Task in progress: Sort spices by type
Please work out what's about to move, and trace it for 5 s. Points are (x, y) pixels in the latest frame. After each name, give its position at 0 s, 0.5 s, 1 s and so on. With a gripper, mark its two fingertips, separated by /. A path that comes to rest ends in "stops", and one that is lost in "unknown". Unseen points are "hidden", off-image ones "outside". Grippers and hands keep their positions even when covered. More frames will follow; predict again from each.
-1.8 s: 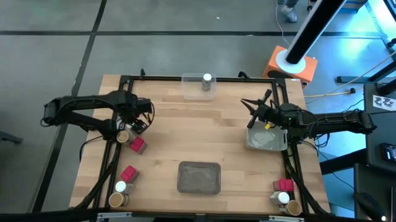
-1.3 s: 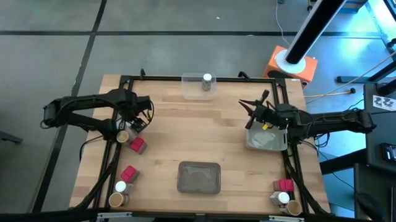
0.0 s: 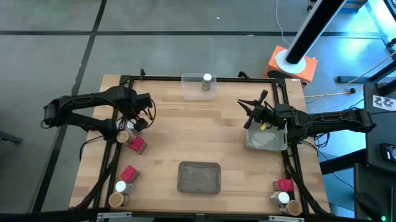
black handheld camera: hidden hidden hidden hidden hidden hidden hidden hidden hidden (165, 215) (172, 210)
robot's left gripper: (131, 115)/(140, 125) (128, 120)/(135, 131) (127, 119)/(135, 130) (131, 120)/(136, 128) (132, 121)/(137, 127) (138, 115)/(143, 120) (144, 103)/(149, 109) (159, 96)/(163, 103) (177, 87)/(180, 94) (185, 73)/(188, 80) (186, 68)/(189, 75)

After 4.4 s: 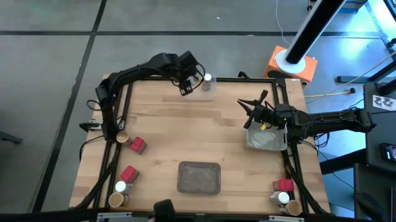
black handheld camera: (165, 216) (171, 211) (177, 206) (177, 204) (175, 203) (175, 202) (176, 204) hidden hidden hidden hidden
robot's left gripper: (184, 75)/(187, 82) (186, 68)/(189, 75) (186, 72)/(189, 78) (187, 74)/(189, 80) (185, 77)/(187, 83) (185, 74)/(188, 81) (184, 68)/(188, 77) (184, 69)/(188, 79) (181, 75)/(185, 86) (173, 92)/(178, 102) (166, 102)/(171, 113)

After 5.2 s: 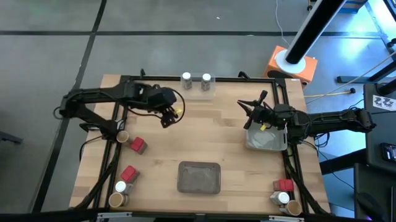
robot's left gripper: (170, 102)/(175, 113) (193, 103)/(195, 115) (199, 92)/(202, 105) stops
robot's right gripper: (237, 101)/(238, 100) (235, 105)/(236, 104) (239, 103)/(239, 102) (236, 110)/(236, 109) (246, 138)/(246, 136) (260, 159)/(261, 158) (279, 175)/(282, 170) (284, 182)/(286, 177) (285, 187)/(286, 183) (282, 187)/(283, 183) (269, 179)/(270, 175)

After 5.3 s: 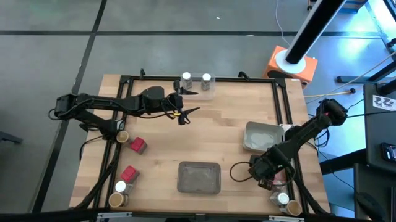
red-lidded spice tin: (278, 184) (278, 184) (278, 184) (277, 185) (272, 181) (263, 173) (255, 165) (244, 149) (232, 144) (227, 145) (225, 149)
robot's right gripper: (267, 177)/(268, 173) (272, 182)/(274, 179) (269, 185)/(275, 176) (269, 186)/(275, 176) (269, 184)/(272, 176) (266, 186)/(269, 178) (257, 174)/(259, 166) (245, 152)/(249, 145) (232, 146)/(236, 140) (227, 149)/(231, 142) (226, 154)/(231, 146)

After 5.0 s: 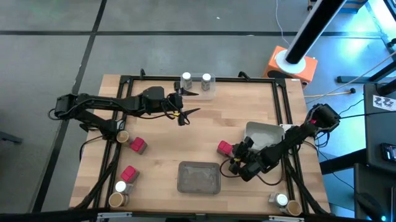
red-lidded spice tin: (225, 149) (224, 149) (222, 148) (222, 147) (223, 146) (225, 144) (234, 139) (249, 132) (254, 132) (253, 135) (251, 131)
robot's right gripper: (226, 155)/(231, 146) (226, 153)/(231, 144) (223, 151)/(227, 142) (220, 151)/(226, 140) (221, 152)/(226, 141) (222, 150)/(225, 142) (232, 143)/(235, 134) (250, 135)/(254, 127) (258, 135)/(261, 127) (254, 138)/(257, 130) (252, 134)/(257, 129)

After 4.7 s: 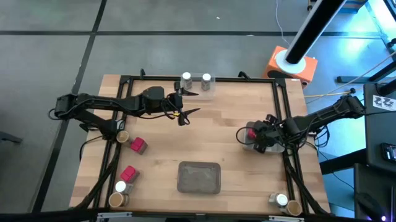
robot's left gripper: (199, 95)/(201, 108) (199, 95)/(201, 108) (199, 95)/(201, 108) (199, 95)/(201, 108) (199, 95)/(201, 108) (199, 95)/(201, 108) (199, 95)/(201, 108) (199, 95)/(201, 108) (199, 95)/(201, 108) (201, 103)/(201, 116) (196, 114)/(197, 127)
robot's right gripper: (253, 137)/(257, 130) (251, 132)/(257, 128) (247, 134)/(255, 130) (246, 136)/(255, 129) (262, 139)/(269, 130) (257, 138)/(265, 129) (250, 141)/(257, 132) (246, 141)/(251, 132) (248, 143)/(252, 133) (231, 129)/(237, 117) (224, 130)/(228, 118)

